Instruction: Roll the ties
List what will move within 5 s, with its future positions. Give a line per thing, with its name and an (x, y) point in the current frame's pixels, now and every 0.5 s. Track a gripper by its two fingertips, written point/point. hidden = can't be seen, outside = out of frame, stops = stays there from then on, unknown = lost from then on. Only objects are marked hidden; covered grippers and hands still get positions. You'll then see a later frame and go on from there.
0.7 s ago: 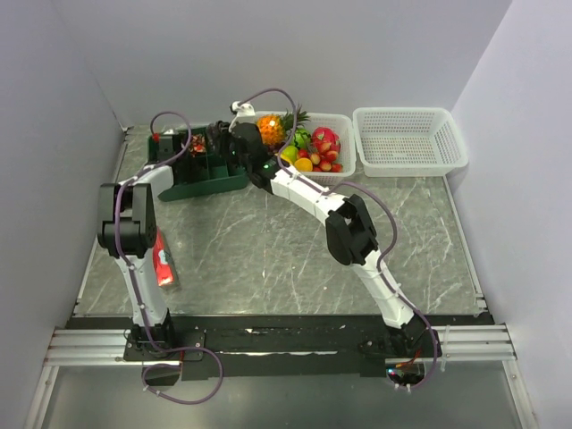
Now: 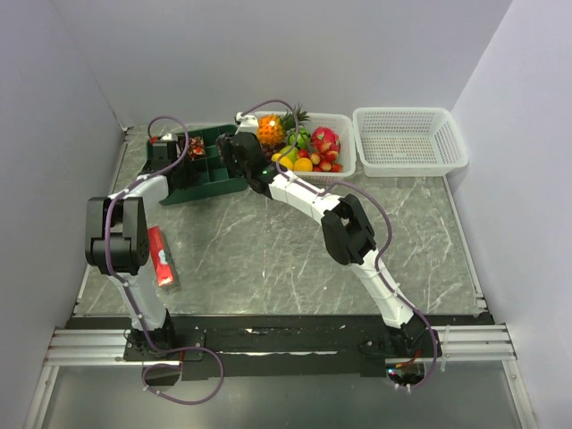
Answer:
green compartment tray: (198, 164) (198, 167) (199, 171) (200, 176) stops
dark rolled tie: (225, 146) hidden hidden hidden hidden hidden hidden (241, 179) stops
robot's left gripper: (201, 179)/(201, 179) (202, 182)/(202, 182) (201, 188)/(201, 188) (205, 192)/(205, 192) (206, 178)/(210, 176) (210, 169)/(214, 166) (226, 169)/(227, 168) (250, 172)/(250, 172) (247, 175)/(247, 175) (241, 170)/(241, 170) (243, 164)/(243, 164)
robot's right gripper: (223, 153)/(230, 152) (227, 158)/(234, 157) (235, 172)/(242, 171) (240, 180)/(247, 178) (240, 181)/(247, 179) (228, 188)/(251, 178) (235, 183)/(261, 172) (263, 166)/(291, 161) (269, 176)/(297, 171) stops

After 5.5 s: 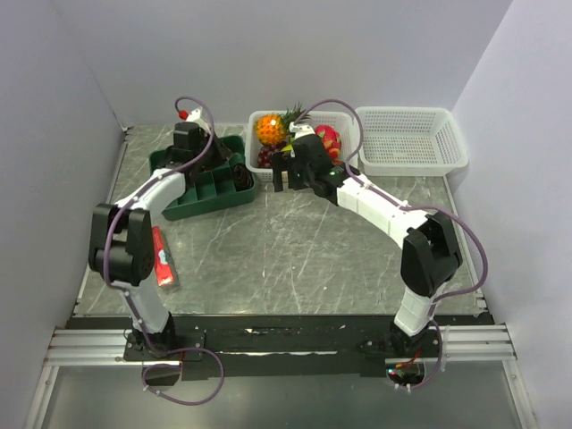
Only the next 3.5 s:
green compartment tray: (203, 177) (203, 177) (203, 177) (203, 175) (200, 162) (198, 153) stops
dark rolled tie: (241, 176) (241, 178) (241, 179) (241, 179) (237, 165) (234, 156) stops
robot's left gripper: (232, 154)/(232, 154) (231, 191)/(231, 191) (221, 219)/(221, 219) (210, 222)/(210, 222) (205, 200)/(205, 200) (194, 193)/(213, 187) (179, 195)/(205, 184) (170, 210)/(195, 199)
robot's right gripper: (275, 181)/(303, 176) (280, 184)/(308, 178) (285, 188)/(313, 182) (287, 190)/(315, 185) (291, 190)/(319, 185) (295, 188)/(324, 183) (318, 209)/(347, 204) (331, 218)/(361, 210)

